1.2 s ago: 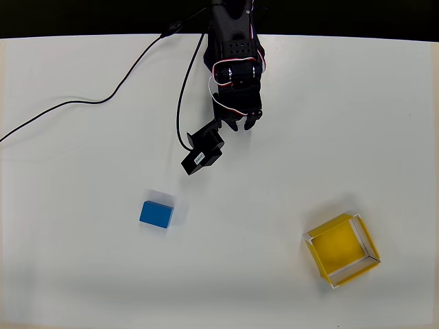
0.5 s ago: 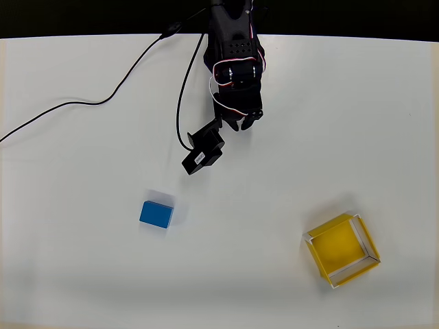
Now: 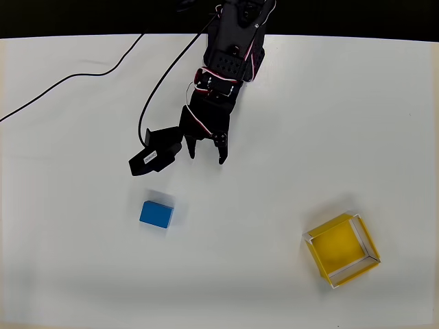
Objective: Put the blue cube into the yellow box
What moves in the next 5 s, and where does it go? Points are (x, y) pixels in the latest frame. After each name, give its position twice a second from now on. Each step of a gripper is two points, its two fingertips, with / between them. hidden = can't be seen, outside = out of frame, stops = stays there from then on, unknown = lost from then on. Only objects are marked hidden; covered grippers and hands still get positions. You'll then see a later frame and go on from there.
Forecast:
blue cube: (156, 215) (156, 215) (156, 215) (155, 215) (150, 218) (176, 230) (223, 241) (313, 236) (345, 243) (342, 251) (345, 247)
black robot gripper: (193, 158)/(221, 164) (155, 183)/(200, 196) (134, 199)/(184, 215) (131, 208)/(177, 225) (133, 213)/(169, 228) (158, 229)/(195, 238) (204, 244)/(244, 244) (294, 249)/(332, 230) (328, 258)/(363, 235) (324, 264)/(360, 244) (325, 262)/(361, 243)

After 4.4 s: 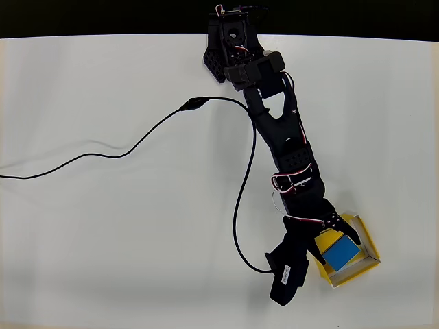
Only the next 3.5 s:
blue cube: (341, 252) (344, 248) (348, 244) stops
black robot gripper: (324, 264)/(359, 245) (325, 262)/(360, 243) (326, 261)/(362, 242) (312, 248)/(343, 232) (274, 217)/(294, 210) (243, 186)/(253, 185) (238, 153)/(248, 152) (237, 131)/(242, 130)

